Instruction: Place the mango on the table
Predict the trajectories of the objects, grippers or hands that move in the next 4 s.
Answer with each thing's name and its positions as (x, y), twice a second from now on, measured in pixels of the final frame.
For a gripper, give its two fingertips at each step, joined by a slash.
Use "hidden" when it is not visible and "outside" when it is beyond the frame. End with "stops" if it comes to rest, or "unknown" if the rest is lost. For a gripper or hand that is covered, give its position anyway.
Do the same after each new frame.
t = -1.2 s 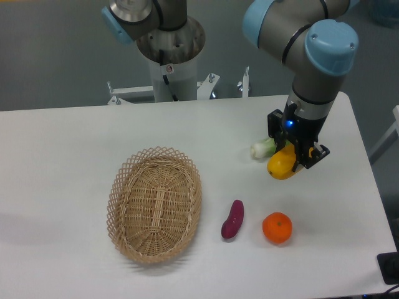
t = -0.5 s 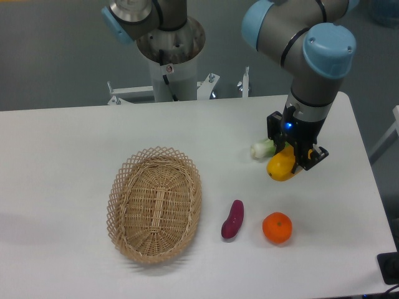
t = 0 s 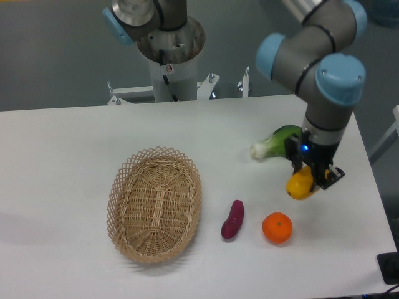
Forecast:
yellow mango: (306, 182) (315, 194) (311, 194) (306, 192) (303, 191) stops
gripper: (313, 188)/(299, 177) (326, 203)/(313, 192) (315, 200)/(303, 189) (307, 198)/(294, 186) (311, 201)/(290, 182) (329, 204)/(301, 182) (333, 180)/(302, 155) (358, 146)/(330, 120) (363, 140)/(334, 115)

